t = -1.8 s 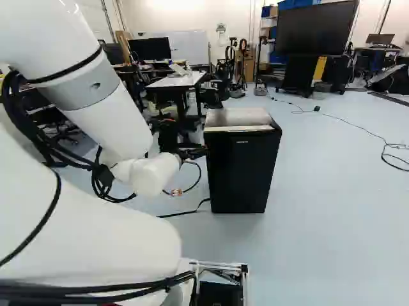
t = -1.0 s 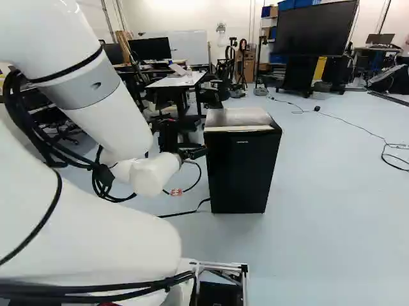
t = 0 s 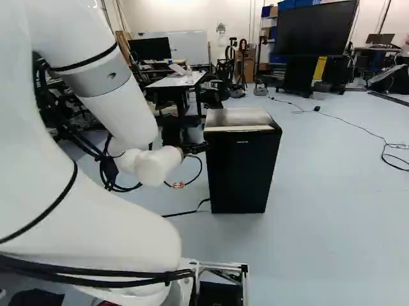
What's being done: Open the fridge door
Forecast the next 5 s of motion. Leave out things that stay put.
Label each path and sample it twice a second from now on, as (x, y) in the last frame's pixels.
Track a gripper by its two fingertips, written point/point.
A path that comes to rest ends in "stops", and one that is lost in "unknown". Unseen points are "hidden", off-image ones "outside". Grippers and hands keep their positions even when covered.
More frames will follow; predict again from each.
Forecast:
robot's right gripper: (178, 142)/(205, 143) (180, 138)/(206, 140) (181, 135)/(206, 138) (182, 133)/(206, 138) (182, 132)/(205, 138) (182, 131)/(204, 139) (184, 129)/(203, 140) (190, 130)/(206, 143) (193, 136)/(208, 150) stops

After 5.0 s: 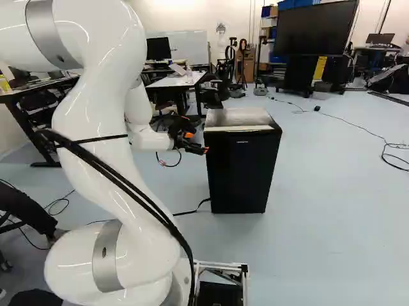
black mini fridge door: (242, 171) (242, 171) (242, 171) (242, 171) (242, 171) (242, 171) (242, 173) (243, 176) (243, 179) (246, 183) (250, 187)
robot's right gripper: (194, 137)/(209, 150) (194, 136)/(209, 149) (196, 135)/(210, 148) (199, 135)/(213, 149) (203, 135)/(216, 149) (206, 135)/(218, 150) (206, 139)/(219, 155) (207, 146)/(219, 163) (210, 154)/(222, 174) (214, 164)/(225, 188) (222, 174)/(231, 202)

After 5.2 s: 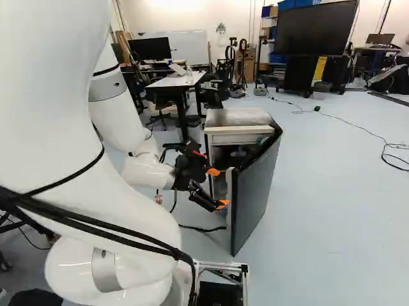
black mini fridge door: (252, 189) (255, 191) (255, 192) (256, 192) (261, 194) (267, 197) (279, 199) (288, 200) (296, 199) stops
robot's right gripper: (220, 176)/(229, 204) (223, 171)/(233, 199) (233, 167)/(241, 195) (245, 166)/(250, 195) (259, 166)/(262, 196) (275, 169)/(272, 200) (291, 174)/(282, 205) (307, 176)/(294, 207) (323, 177)/(307, 207) (325, 177)/(310, 207) (313, 176)/(303, 208)

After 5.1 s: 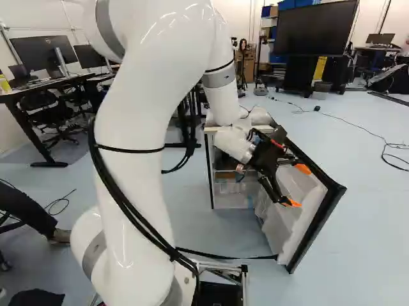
robot's right gripper: (310, 175)/(301, 208) (295, 172)/(293, 205) (278, 165)/(283, 197) (260, 158)/(271, 186) (245, 153)/(261, 177) (244, 151)/(260, 174) (240, 149)/(257, 171) (231, 146)/(251, 164) (218, 142)/(241, 157) (201, 141)/(226, 150) (188, 143)/(215, 147)

